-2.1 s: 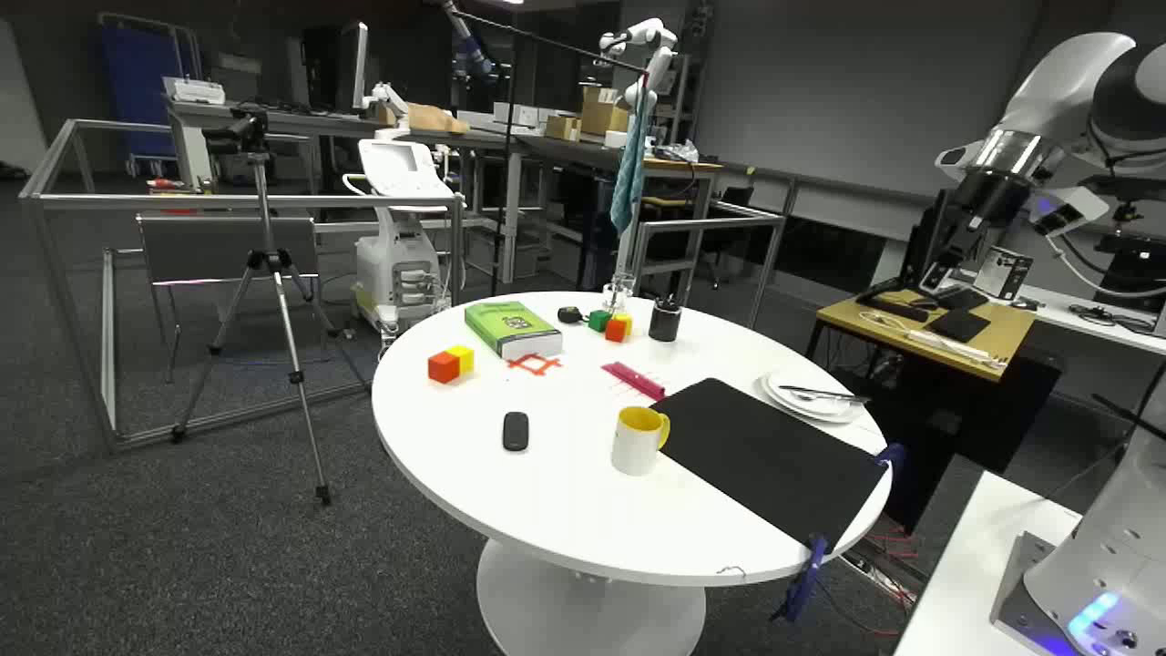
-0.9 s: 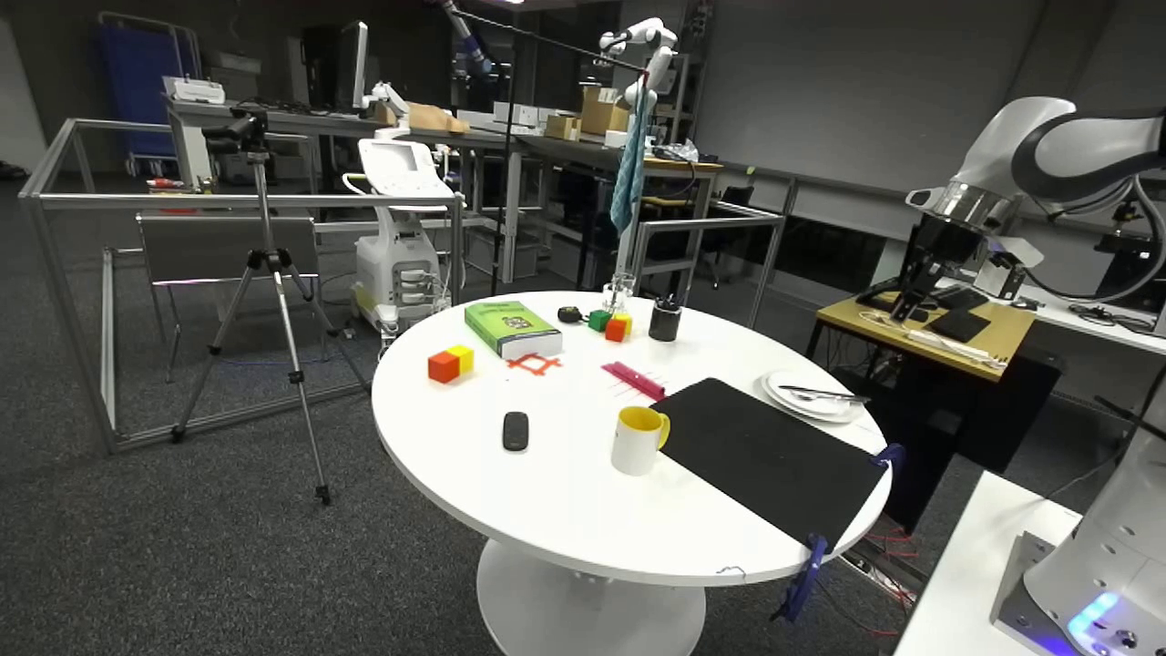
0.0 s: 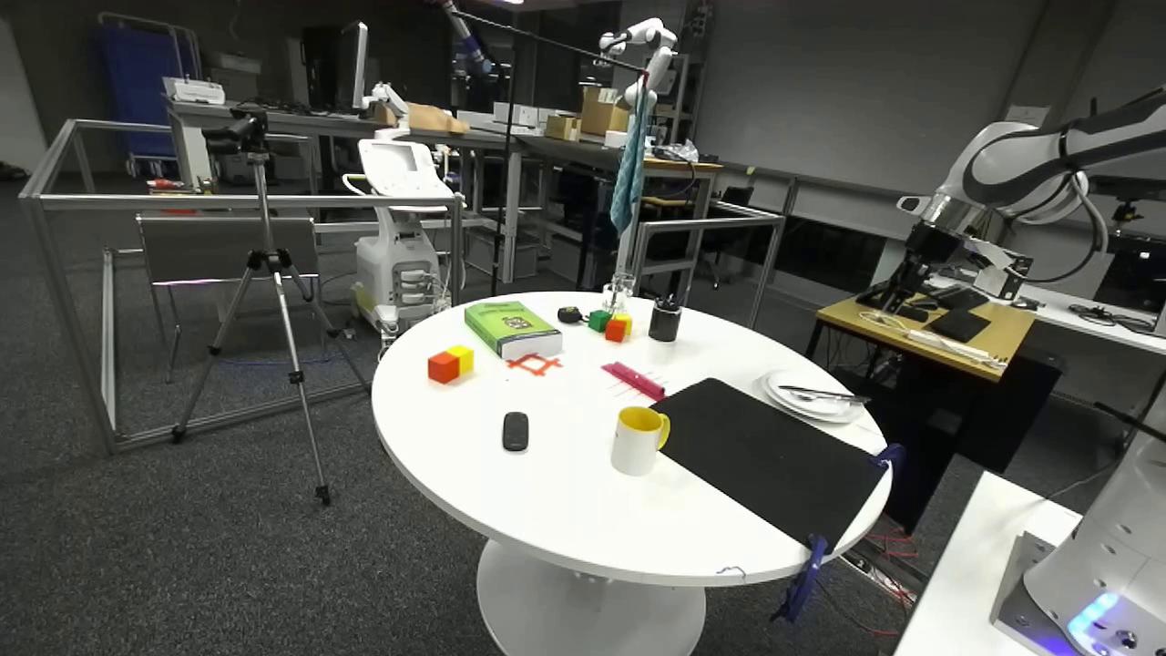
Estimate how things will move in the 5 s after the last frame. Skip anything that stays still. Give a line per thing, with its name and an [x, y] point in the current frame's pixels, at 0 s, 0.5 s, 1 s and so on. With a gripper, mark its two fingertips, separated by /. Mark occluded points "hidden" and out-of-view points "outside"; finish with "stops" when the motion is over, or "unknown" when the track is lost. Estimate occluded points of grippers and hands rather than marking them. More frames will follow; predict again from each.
gripper: [882, 303]/[886, 313] [883, 305]/[888, 317] [882, 306]/[888, 318] [879, 310]/[886, 323] [867, 334]/[875, 350] [854, 348]/[862, 366] [837, 355]/[847, 373] [827, 362]/[837, 381] [832, 372]/[845, 392] [846, 375]/[862, 395] [845, 375]/[860, 394]

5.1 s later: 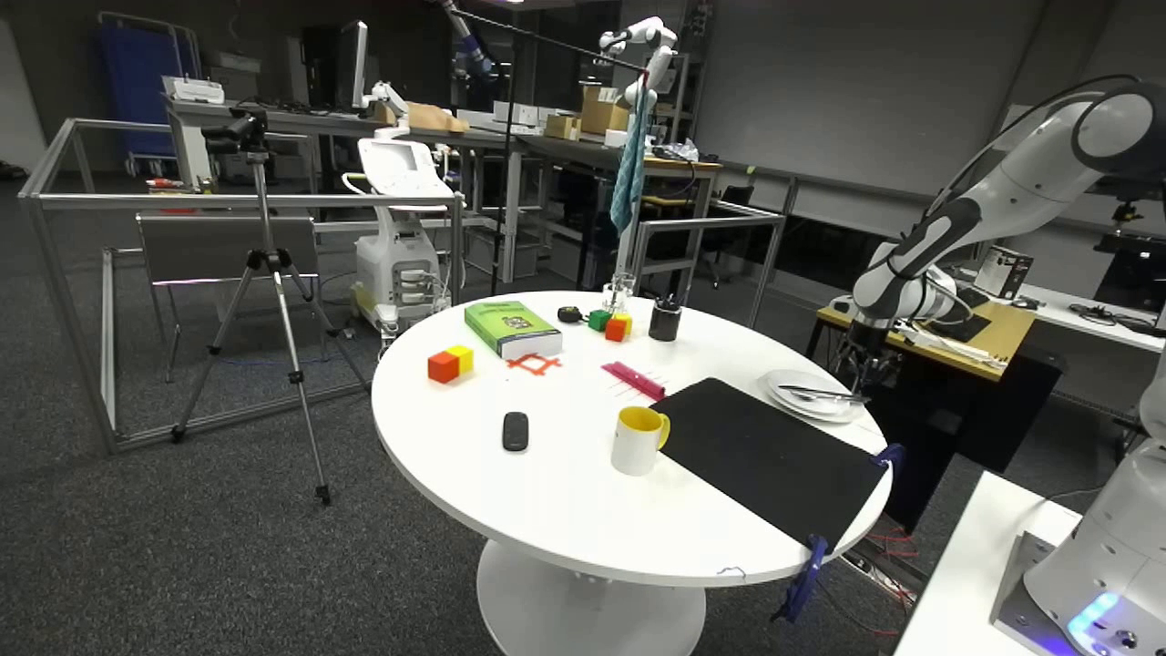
gripper: [840, 374]/[855, 393] [833, 378]/[848, 400] [832, 381]/[847, 403] [831, 385]/[846, 406] [831, 387]/[843, 404] [830, 386]/[841, 402] [829, 388]/[840, 405] [830, 394]/[838, 406] stops

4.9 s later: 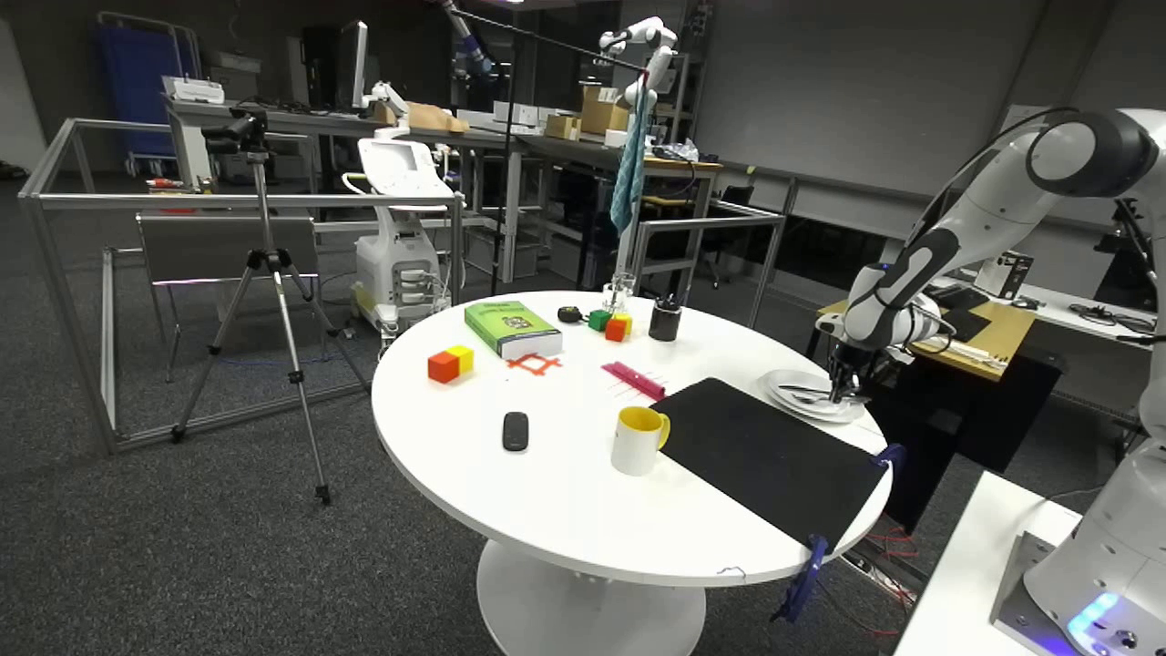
metal fork: [831, 397] [827, 392] [823, 380] [819, 364] [818, 363] [818, 365] [816, 372] [810, 387] [805, 397] stops
gripper: [833, 400]/[833, 401] [829, 394]/[830, 396] [823, 381]/[823, 383] [820, 363]/[821, 365] [826, 360]/[827, 362] [828, 361]/[827, 362] [822, 372]/[822, 373] [815, 387]/[814, 389] [806, 397]/[806, 399] stops

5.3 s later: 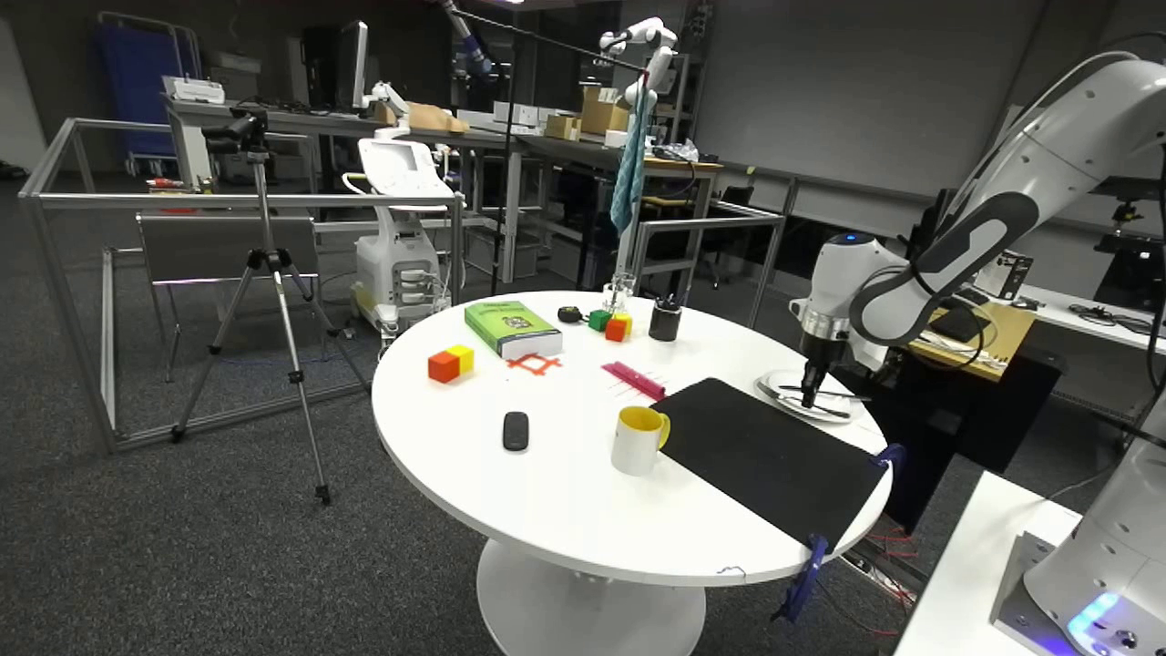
metal fork: [805, 403] [802, 405] [798, 408] [798, 412] [798, 415] [797, 419] stops
gripper: [806, 404]/[805, 405] [804, 409]/[804, 410] [798, 409]/[797, 411] [801, 413]/[799, 414] [801, 415]/[800, 416] [801, 420]/[800, 421] stops

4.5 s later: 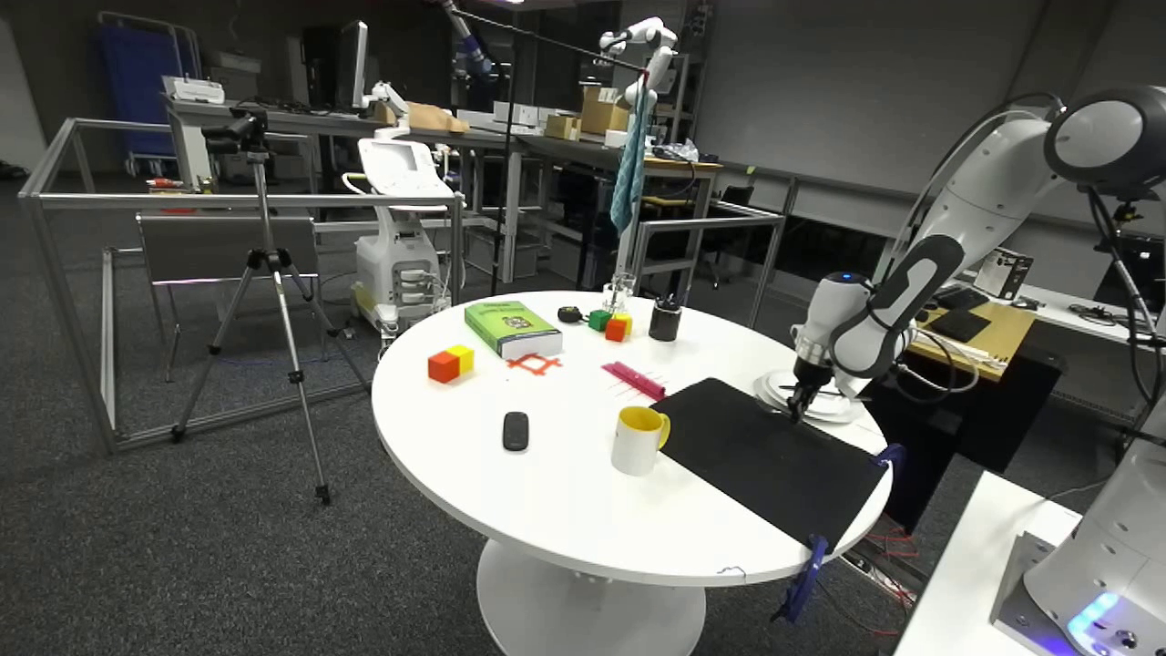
gripper: [794, 421]/[793, 422] [795, 423]/[794, 424] [795, 427]/[793, 429] [799, 420]/[788, 432] [796, 414]/[781, 433] [791, 396]/[777, 415] [798, 381]/[786, 398] [812, 370]/[807, 388] [817, 360]/[817, 380] [830, 364]/[837, 385] [838, 367]/[844, 387]

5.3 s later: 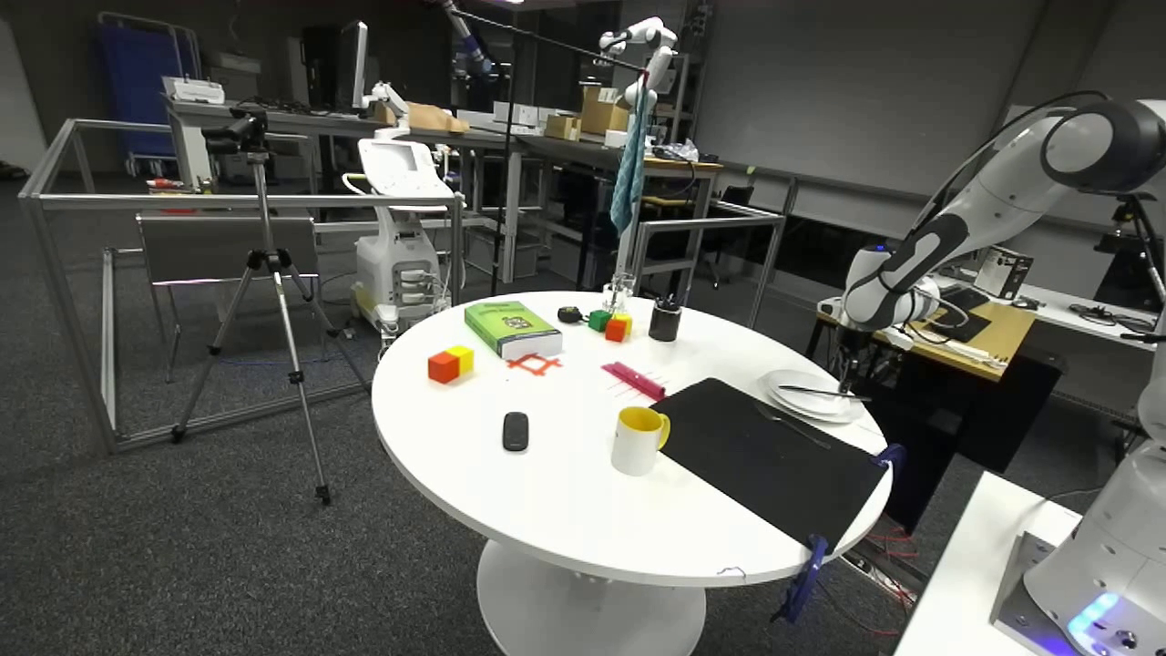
metal table knife: [825, 392] [825, 392] [825, 392] [823, 391] [816, 386] [803, 373] [789, 359] [784, 366] [780, 381] [777, 404] [776, 417]
gripper: [836, 371]/[841, 391] [829, 380]/[835, 399] [825, 387]/[829, 402] [822, 391]/[823, 395] [815, 387]/[816, 391] [801, 374]/[802, 377] [787, 360]/[788, 363] [778, 363]/[778, 366] [778, 381]/[777, 385] [778, 406]/[776, 410] [776, 427]/[773, 431]

